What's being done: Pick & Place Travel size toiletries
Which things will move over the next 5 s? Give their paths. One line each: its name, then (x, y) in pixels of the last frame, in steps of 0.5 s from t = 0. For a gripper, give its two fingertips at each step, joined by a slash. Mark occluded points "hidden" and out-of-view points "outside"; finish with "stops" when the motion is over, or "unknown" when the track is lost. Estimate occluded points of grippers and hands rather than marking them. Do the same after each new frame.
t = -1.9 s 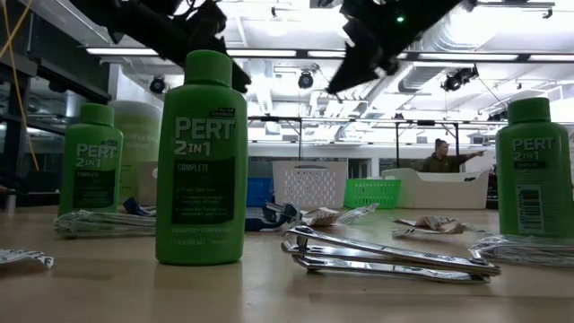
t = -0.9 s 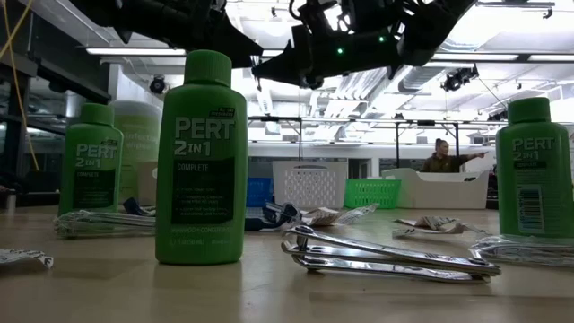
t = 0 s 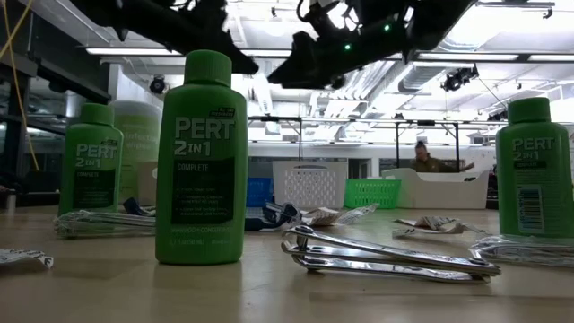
robot's left gripper: (255, 75)/(257, 74) (244, 124)/(247, 123) (247, 158)/(250, 158) (240, 167)/(251, 169) (240, 135)/(250, 135) (230, 102)/(234, 99) (205, 100)/(201, 93) (187, 74)/(181, 62) (67, 39)/(44, 14) outside outside
robot's right gripper: (271, 81)/(285, 85) (298, 59)/(313, 65) (302, 63)/(317, 68) (305, 68)/(319, 73) (340, 63)/(353, 73) (376, 47)/(383, 64) (391, 50)/(394, 67) (395, 55)/(397, 70) (401, 56)/(400, 72) stops

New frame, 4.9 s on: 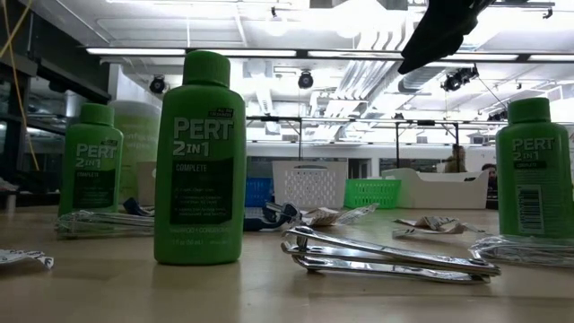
green Pert shampoo bottle: hidden hidden hidden hidden hidden hidden (74, 16) (157, 6) (231, 2) (248, 1) (253, 0)
robot's left gripper: outside outside outside outside outside outside (73, 86)/(75, 86) (173, 45)/(175, 45) (250, 34)/(251, 31) (266, 20)/(266, 16) (265, 20)/(266, 16)
robot's right gripper: (403, 59)/(401, 73) (405, 61)/(403, 75) (405, 60)/(403, 74) (403, 59)/(401, 73) (402, 57)/(400, 72) (402, 57)/(400, 72) (371, 45)/(366, 62) (319, 1)/(312, 24) outside outside outside

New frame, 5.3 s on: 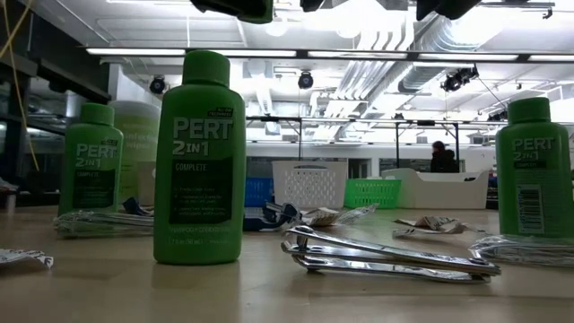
green Pert shampoo bottle: (256, 0) (256, 0) (257, 0) (257, 0) (259, 7) (265, 39) (287, 65) (321, 87) (376, 119) (395, 150) (396, 170)
robot's left gripper: (268, 17)/(268, 13) (269, 15)/(269, 10) (269, 14)/(269, 9) (270, 13)/(270, 8) (255, 32)/(257, 29) (205, 60)/(208, 67) (187, 98)/(191, 101) (207, 104)/(210, 104) (216, 97)/(219, 96) stops
robot's right gripper: outside outside outside outside outside (254, 17)/(257, 23) (274, 58)/(278, 62) (306, 79)/(310, 82) (373, 108)/(378, 109) (390, 144)/(396, 146) (392, 164)/(398, 166)

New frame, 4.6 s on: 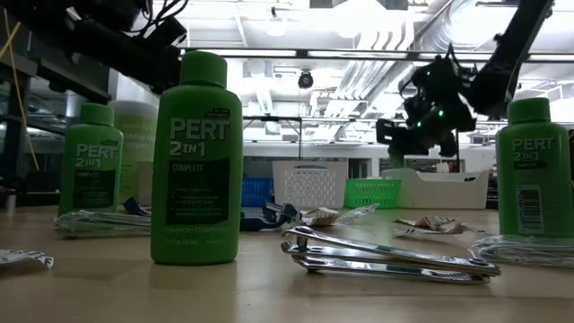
green Pert shampoo bottle: (396, 156) (396, 174) (397, 178) (396, 179) stops
robot's left gripper: (215, 100)/(218, 98) (215, 100)/(218, 99) (215, 100)/(218, 99) (214, 101)/(217, 99) (214, 101)/(217, 100) (214, 102)/(217, 101) (214, 102)/(217, 101) (213, 103)/(216, 102) (213, 103)/(216, 102) (213, 104)/(217, 101) (210, 110)/(213, 108)
robot's right gripper: (390, 151)/(396, 152) (392, 165)/(398, 166) (393, 169)/(399, 170) (391, 170)/(400, 172) (389, 169)/(398, 171) (386, 166)/(395, 168) (382, 164)/(399, 167) (391, 138)/(408, 142) (399, 98)/(410, 106) (417, 87)/(413, 97) (487, 110)/(461, 125)

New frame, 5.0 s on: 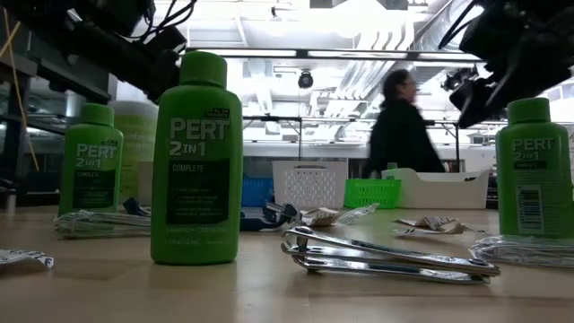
green Pert shampoo bottle: (534, 173) (534, 173) (534, 173) (532, 173) (530, 173) (486, 149) (424, 122) (418, 113) (424, 138) (418, 160) (413, 169)
robot's right gripper: (487, 110)/(461, 125) outside/(524, 160) outside/(523, 177) (530, 127)/(484, 152) (520, 135)/(490, 150) (460, 108)/(452, 119) (408, 101)/(412, 105) (411, 96)/(418, 97) (423, 123)/(431, 123) (410, 152)/(417, 153) (406, 164)/(413, 164)

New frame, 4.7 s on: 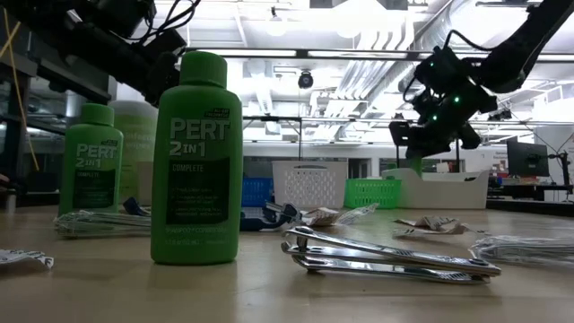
green Pert shampoo bottle: (414, 166) (413, 171) (411, 176) (409, 179) stops
robot's left gripper: (208, 114)/(211, 111) (208, 114)/(211, 112) (208, 114)/(211, 111) (208, 114)/(211, 111) (208, 114)/(211, 111) (208, 114)/(211, 111) (207, 114)/(211, 111) (207, 115)/(210, 113) (193, 120)/(196, 117) (174, 126)/(177, 120) (156, 125)/(153, 115)
robot's right gripper: (409, 157)/(416, 157) (406, 165)/(413, 166) (407, 166)/(413, 166) (406, 170)/(412, 170) (404, 171)/(412, 172) (403, 170)/(414, 172) (403, 152)/(419, 156) (408, 122)/(422, 131) (396, 100)/(407, 111) (395, 83)/(404, 93) (400, 82)/(405, 95)

